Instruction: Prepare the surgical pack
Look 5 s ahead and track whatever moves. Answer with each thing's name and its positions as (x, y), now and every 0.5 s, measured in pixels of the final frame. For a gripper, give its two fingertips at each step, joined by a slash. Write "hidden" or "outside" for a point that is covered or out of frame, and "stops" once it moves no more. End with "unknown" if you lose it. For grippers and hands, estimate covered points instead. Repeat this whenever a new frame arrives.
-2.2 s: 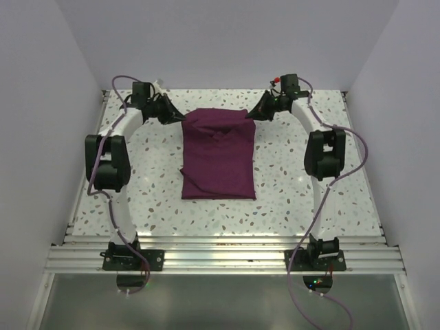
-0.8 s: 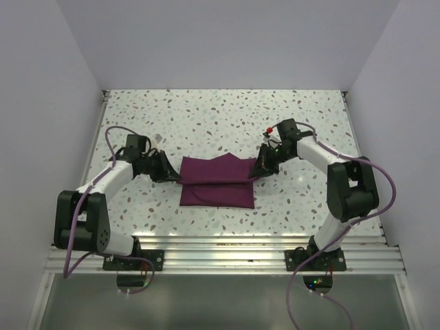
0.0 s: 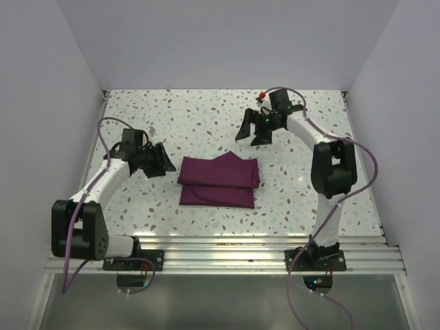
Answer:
robot's left gripper: (166, 173)/(175, 169) (167, 175)/(176, 171) (168, 171)/(177, 168) (164, 161)/(173, 157) (163, 162)/(172, 158) (170, 171)/(177, 167) (183, 184)/(185, 182) (181, 192)/(183, 191) (176, 185)/(186, 183) (207, 182)/(220, 187) (205, 186)/(217, 193)
robot's right gripper: (236, 140)/(250, 145) (224, 149)/(234, 154) (224, 152)/(225, 152) (223, 160)/(223, 160) (232, 210)/(232, 210) (231, 193)/(241, 193) (251, 203)/(251, 203) (245, 195)/(245, 195) (234, 155)/(241, 157) (258, 167)/(273, 174) (259, 182)/(274, 188)

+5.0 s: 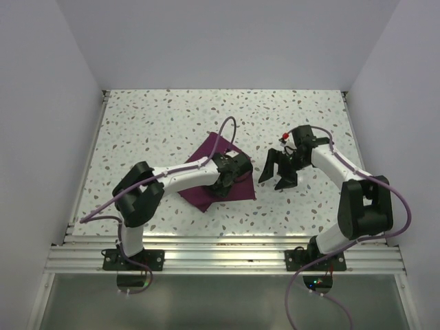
robot's left gripper: (204, 186)/(217, 192) (206, 188)/(216, 193) (211, 188)/(211, 188) (216, 186)/(216, 186) (221, 182)/(221, 182) (219, 181)/(220, 181) (220, 184)/(220, 184) (217, 181)/(231, 189) (223, 173)/(235, 181) (226, 174)/(227, 174) (227, 173)/(228, 174)
robot's right gripper: (259, 181)/(274, 188) (258, 182)/(273, 188) (255, 180)/(268, 187) (239, 182)/(240, 183) (223, 178)/(223, 178) (214, 174)/(214, 174) (227, 170)/(229, 171) (242, 177)/(243, 178) (244, 172)/(245, 172) (240, 170)/(240, 170) (227, 167)/(227, 167)

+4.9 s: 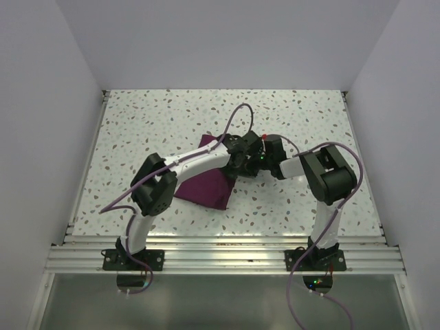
robot's left gripper: (227, 174)/(228, 175) (227, 171)/(228, 171) (226, 172)/(227, 173) (224, 176)/(230, 180) (223, 173)/(235, 181) (228, 178)/(228, 178) (227, 176)/(227, 176) (223, 175)/(223, 175) (223, 175)/(223, 175) (224, 176)/(224, 176) (224, 173)/(233, 178)
robot's right gripper: (230, 170)/(230, 170) (223, 158)/(223, 158) (220, 151)/(220, 151) (239, 157)/(239, 157) (240, 170)/(240, 170) (232, 173)/(232, 173) (220, 171)/(220, 171) (214, 169)/(214, 169) (214, 170)/(214, 170) (215, 171)/(215, 171) (234, 160)/(234, 160)

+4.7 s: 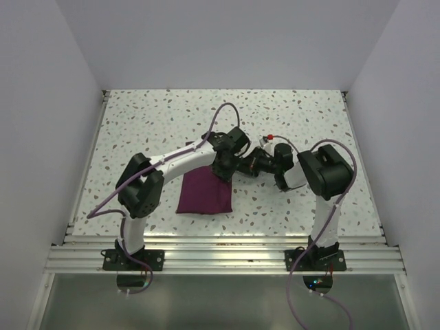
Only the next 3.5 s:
maroon surgical cloth: (206, 179) (206, 179) (206, 179) (206, 180) (201, 174) (194, 165) stops
robot's left gripper: (222, 178)/(227, 181) (230, 172)/(236, 176) (230, 180)/(232, 181) (224, 197)/(225, 198) (218, 196)/(219, 196) (201, 183)/(204, 184) (201, 173)/(206, 173) (194, 147)/(202, 146)
robot's right gripper: (230, 167)/(230, 167) (235, 155)/(235, 155) (223, 157)/(223, 157) (227, 170)/(227, 170) (227, 147)/(227, 147) (225, 154)/(225, 154) (212, 152)/(212, 152) (218, 161)/(218, 161)

